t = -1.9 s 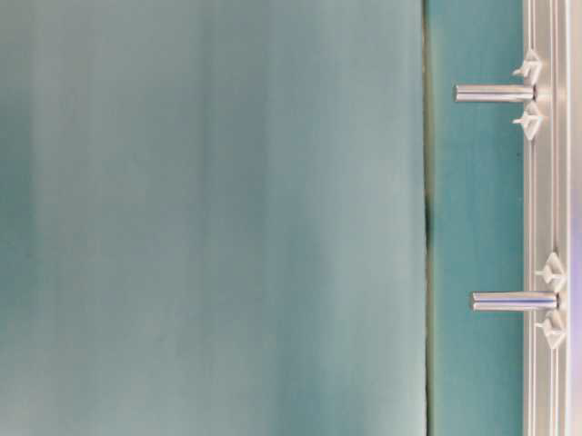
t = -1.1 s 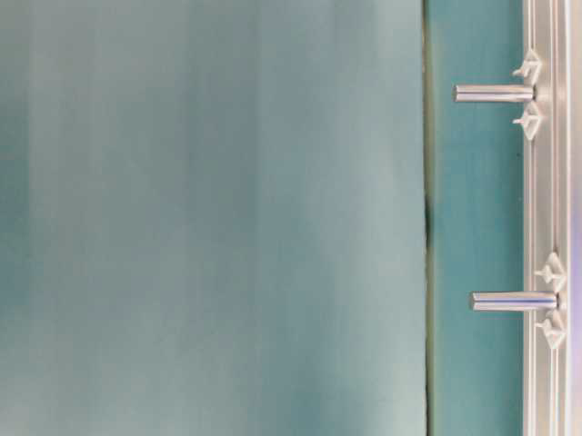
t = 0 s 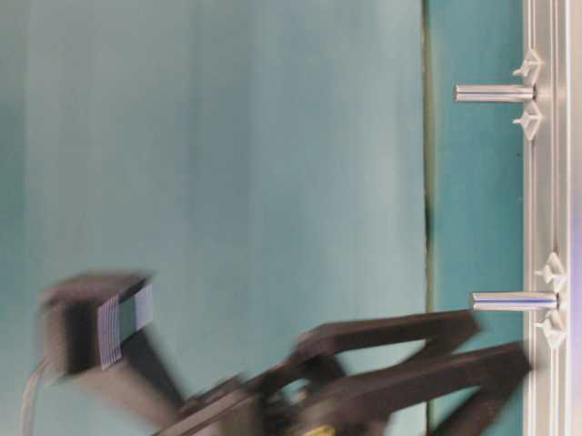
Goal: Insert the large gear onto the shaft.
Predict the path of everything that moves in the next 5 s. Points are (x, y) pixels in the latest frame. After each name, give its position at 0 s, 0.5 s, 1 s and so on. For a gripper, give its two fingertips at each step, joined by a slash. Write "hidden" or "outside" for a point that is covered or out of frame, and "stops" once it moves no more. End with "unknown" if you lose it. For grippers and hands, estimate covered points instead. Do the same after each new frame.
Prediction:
large blue gear: hidden hidden hidden hidden hidden hidden hidden hidden (554, 261) (462, 182) (440, 125)
black robot gripper: (476, 320)/(527, 356) outside outside outside outside outside outside outside (513, 252)/(555, 284) (418, 181)/(452, 189) (406, 127)/(434, 131)

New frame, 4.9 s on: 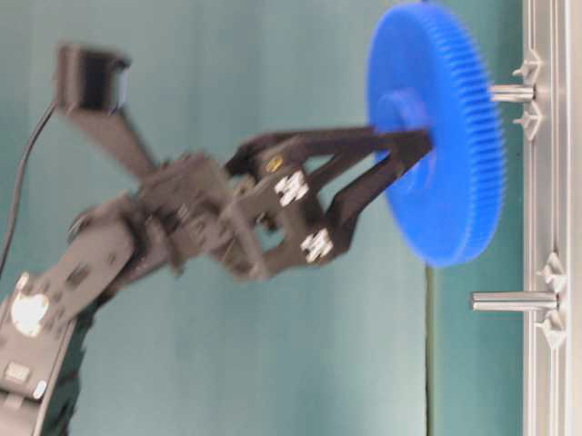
large blue gear: (436, 134) (457, 89) (459, 73) (454, 76) (450, 77) (456, 74) (473, 77) (467, 79) (459, 85) (456, 95) (456, 98)
black robot gripper: (400, 136)/(429, 141) (427, 92)/(454, 92) (436, 74)/(457, 72) (431, 76)/(451, 73) (429, 76)/(447, 73) (437, 67)/(454, 61) (454, 56)/(472, 48) (446, 68)/(463, 61) (438, 79)/(454, 73) (439, 97)/(454, 94) (441, 103)/(456, 102)

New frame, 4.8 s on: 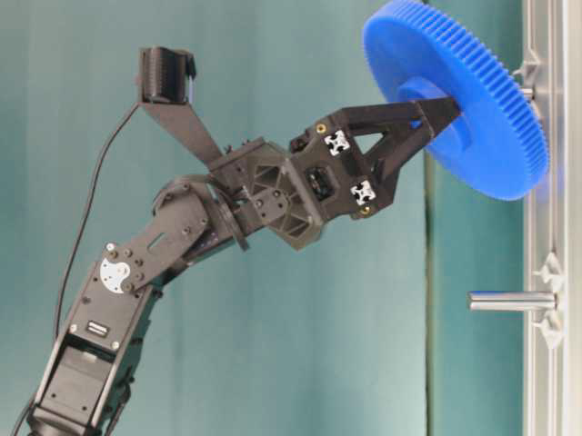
large blue gear: (457, 100) (456, 95) (455, 91) (455, 89) (455, 91) (456, 91) (455, 91) (473, 92) (520, 94) stops
black robot gripper: (442, 107)/(457, 106) (439, 97)/(455, 94) (436, 87)/(452, 82) (434, 82)/(450, 77) (434, 84)/(450, 80) (433, 85)/(450, 81) (432, 84)/(447, 81) (435, 91)/(450, 88) (447, 106)/(462, 107) (406, 145)/(425, 148) (363, 184)/(387, 190)

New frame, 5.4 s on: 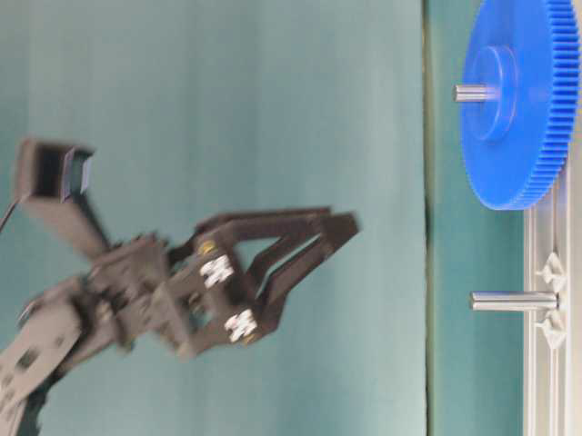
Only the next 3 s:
black robot gripper: (329, 216)/(356, 223) (265, 280)/(279, 296) (247, 342)/(257, 368) (196, 385)/(200, 421) (241, 423)/(247, 434) outside outside

